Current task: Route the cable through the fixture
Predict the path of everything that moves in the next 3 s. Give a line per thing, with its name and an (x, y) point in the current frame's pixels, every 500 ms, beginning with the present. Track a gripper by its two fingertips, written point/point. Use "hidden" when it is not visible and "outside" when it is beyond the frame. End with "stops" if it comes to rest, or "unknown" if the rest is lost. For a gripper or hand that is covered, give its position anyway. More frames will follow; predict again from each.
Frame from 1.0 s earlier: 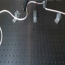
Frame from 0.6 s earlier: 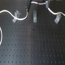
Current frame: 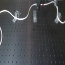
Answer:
white cable with colored bands: (29, 13) (30, 12) (30, 12) (30, 13) (29, 13) (29, 13) (28, 13)
robot gripper: (55, 6)/(56, 6) (59, 5)/(60, 5) (59, 6)/(61, 6) (60, 8)/(62, 8) (58, 11)/(60, 11) (55, 12)/(56, 12) (53, 12)/(55, 13)

